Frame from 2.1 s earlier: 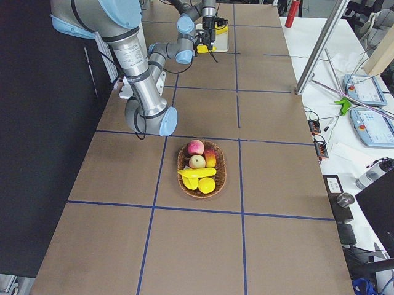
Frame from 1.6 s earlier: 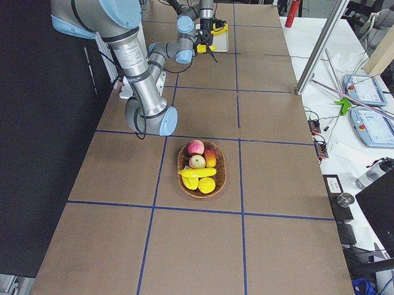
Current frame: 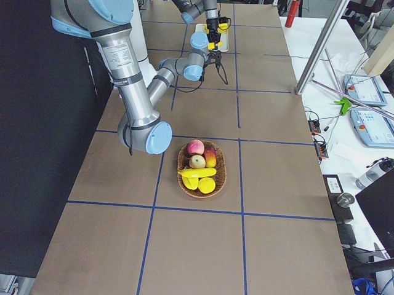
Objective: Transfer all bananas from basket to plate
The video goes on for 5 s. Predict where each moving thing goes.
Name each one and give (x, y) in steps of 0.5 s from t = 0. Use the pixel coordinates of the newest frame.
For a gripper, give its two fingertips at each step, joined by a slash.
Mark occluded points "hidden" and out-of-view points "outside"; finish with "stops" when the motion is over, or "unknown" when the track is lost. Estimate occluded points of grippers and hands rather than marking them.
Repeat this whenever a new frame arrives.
yellow banana: (211, 45) (211, 40) (211, 34) (213, 31) stops
robot's left gripper: (213, 51)/(215, 51) (216, 39)/(219, 40) (217, 35)/(220, 36) (217, 32)/(221, 34) (218, 24)/(226, 27) (217, 24)/(223, 26) (215, 27)/(221, 29) stops
robot's right gripper: (203, 64)/(202, 78) (205, 83)/(206, 95) (205, 91)/(208, 103) (205, 91)/(208, 103) (205, 92)/(208, 104) (200, 105)/(204, 117) (196, 124)/(202, 137) (195, 145)/(203, 160) (190, 156)/(198, 172) (189, 160)/(195, 177) (192, 167)/(196, 184)

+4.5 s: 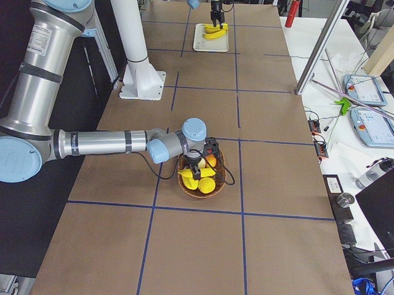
yellow banana: (198, 173) (198, 173) (198, 173) (197, 172) (197, 171) (197, 168) (200, 156) (208, 135) (216, 114) (219, 92) (220, 71)
robot's left gripper: (215, 28)/(221, 30) (215, 28)/(220, 30) (214, 27)/(220, 29) (214, 27)/(220, 29) (214, 27)/(220, 29) (214, 27)/(220, 29) (214, 27)/(220, 29) (214, 29)/(219, 31) (215, 35)/(219, 35) (211, 41)/(217, 40) (209, 45)/(218, 44)
robot's right gripper: (190, 160)/(195, 177) (192, 167)/(196, 184) (193, 165)/(195, 182) (192, 166)/(193, 180) (191, 167)/(193, 178) (192, 167)/(193, 175) (196, 153)/(198, 161) (204, 137)/(206, 144) (212, 113)/(214, 120) (216, 88)/(216, 95) (214, 66)/(214, 73)

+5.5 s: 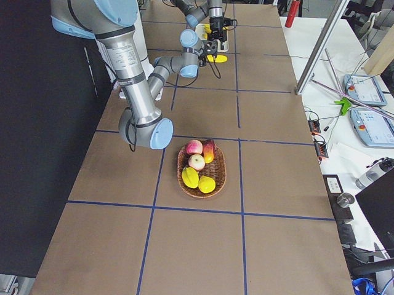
yellow banana: (214, 58) (210, 56) (207, 55) (206, 54) (206, 54) (206, 55) (211, 50) (216, 44) (215, 41) (213, 38) (215, 37)
robot's left gripper: (212, 52)/(222, 51) (213, 55)/(222, 54) (211, 57)/(220, 56) (211, 57)/(219, 57) (213, 58)/(217, 58) (213, 58)/(216, 58) (215, 56)/(219, 56) (223, 47)/(227, 47) (225, 39)/(228, 40) (221, 36)/(224, 38) (218, 34)/(220, 35)
robot's right gripper: (207, 55)/(207, 62) (203, 53)/(203, 59) (202, 53)/(203, 59) (201, 53)/(203, 59) (201, 54)/(203, 60) (198, 50)/(201, 62) (199, 52)/(202, 66) (207, 67)/(208, 81) (207, 90)/(211, 103) (206, 115)/(212, 128) (205, 122)/(212, 135)

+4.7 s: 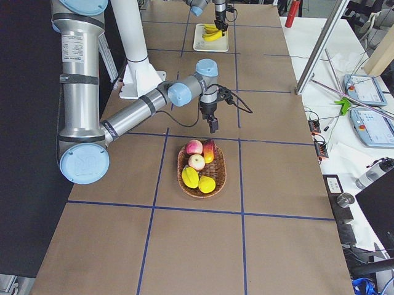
robot's left gripper: (220, 35)/(222, 37) (218, 33)/(220, 35) (217, 27)/(224, 31) (216, 15)/(220, 19) (215, 5)/(214, 10) outside/(211, 2) outside stops
robot's right gripper: (205, 119)/(212, 132) (205, 122)/(212, 135) (205, 124)/(212, 137) (203, 135)/(211, 148) (204, 159)/(215, 175) (202, 178)/(213, 196) (201, 187)/(208, 208) (202, 189)/(207, 210) stops

